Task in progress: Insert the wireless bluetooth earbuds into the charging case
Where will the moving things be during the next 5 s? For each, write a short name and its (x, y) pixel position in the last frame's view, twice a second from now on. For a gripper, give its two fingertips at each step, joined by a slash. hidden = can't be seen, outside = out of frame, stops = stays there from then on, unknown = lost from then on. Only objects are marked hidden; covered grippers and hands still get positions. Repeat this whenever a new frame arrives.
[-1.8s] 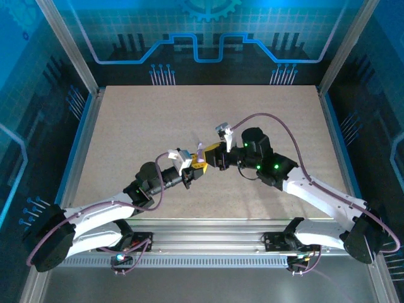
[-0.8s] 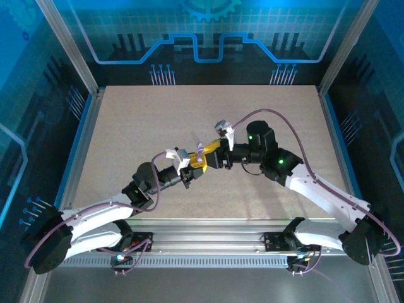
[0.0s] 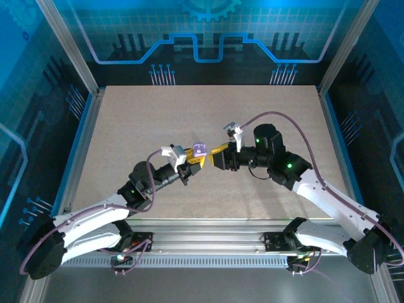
purple charging case: (199, 151) (181, 144) (171, 145) stops
purple earbud: hidden (200, 145) (200, 145) (200, 145) (200, 145) (200, 145) (200, 145) (200, 145) (201, 145) hidden (218, 159)
purple earbud: (198, 152) (179, 146) (169, 146) stops
robot's left gripper: (201, 152)/(204, 156) (180, 143)/(184, 146) (171, 147)/(175, 149) stops
robot's right gripper: (209, 156)/(213, 153) (207, 147)/(212, 145) (202, 146)/(208, 146) (196, 147)/(202, 147) (195, 146)/(201, 146) (196, 145)/(201, 145) (197, 144)/(201, 144) (197, 144)/(202, 144) (198, 144)/(201, 144) (214, 156)/(217, 156) (216, 159)/(220, 159)

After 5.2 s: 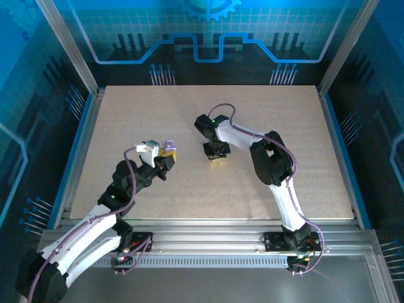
purple charging case: (169, 146) (170, 148) (185, 155) (199, 158) (204, 155) (205, 151) stops
purple earbud: (218, 159) (219, 158) hidden hidden hidden hidden hidden (210, 151) stops
purple earbud: (167, 148) (169, 149) (184, 156) (198, 158) (203, 156) stops
robot's left gripper: (170, 150)/(174, 151) (171, 150)/(175, 152) (185, 159)/(188, 161) (200, 162)/(203, 165) (206, 157)/(210, 160) (206, 154)/(209, 157) stops
robot's right gripper: (215, 159)/(219, 158) (216, 158)/(218, 157) (214, 147)/(217, 147) (214, 143)/(217, 144) (210, 143)/(213, 144) (211, 142)/(214, 143) (212, 144)/(214, 146) (211, 143)/(213, 145) (210, 143)/(212, 144) (209, 144)/(211, 146) (210, 146)/(212, 148)

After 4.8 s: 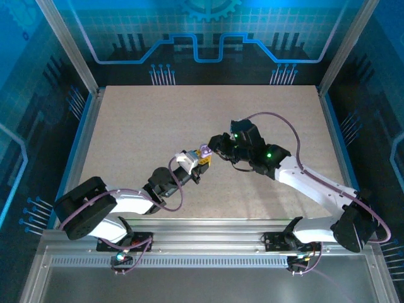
robot's right gripper: (209, 144)/(212, 146) (210, 146)/(213, 148) (211, 148)/(214, 150) (211, 150)/(214, 153) (212, 150)/(217, 154) (212, 150)/(218, 155) (215, 147)/(221, 152) (215, 150)/(219, 153) (214, 151)/(217, 153) (210, 148)/(214, 151) (217, 142)/(221, 145)

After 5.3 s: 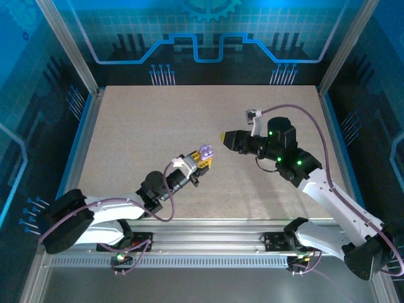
robot's right gripper: (222, 136)/(227, 136) (224, 149)/(226, 138) (220, 157)/(219, 143) (214, 163)/(210, 148) (211, 166)/(207, 151) (211, 166)/(208, 151) (220, 169)/(216, 155) (213, 165)/(211, 152) (210, 163)/(207, 152) (207, 161)/(206, 154) (207, 160)/(206, 156)

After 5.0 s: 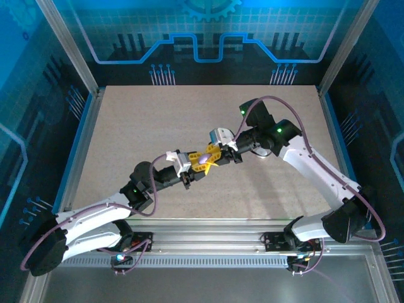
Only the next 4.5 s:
purple charging case: (205, 158) (209, 159) (215, 160) (223, 158) (227, 157) (229, 154) stops
robot's left gripper: (207, 157)/(210, 163) (193, 150)/(205, 168) (169, 154)/(186, 168) (170, 158)/(187, 171) (170, 159)/(187, 172) (170, 159)/(187, 171) (159, 149)/(180, 158) (131, 141)/(154, 140) (126, 143)/(148, 141) (126, 143)/(147, 141)
robot's right gripper: (207, 160)/(206, 156) (211, 159)/(210, 155) (215, 160)/(215, 157) (222, 156)/(223, 155) (227, 154)/(229, 153) (227, 153)/(231, 150) (231, 142)/(237, 139) (247, 145)/(266, 138) (262, 156)/(284, 152) (260, 146)/(281, 143)

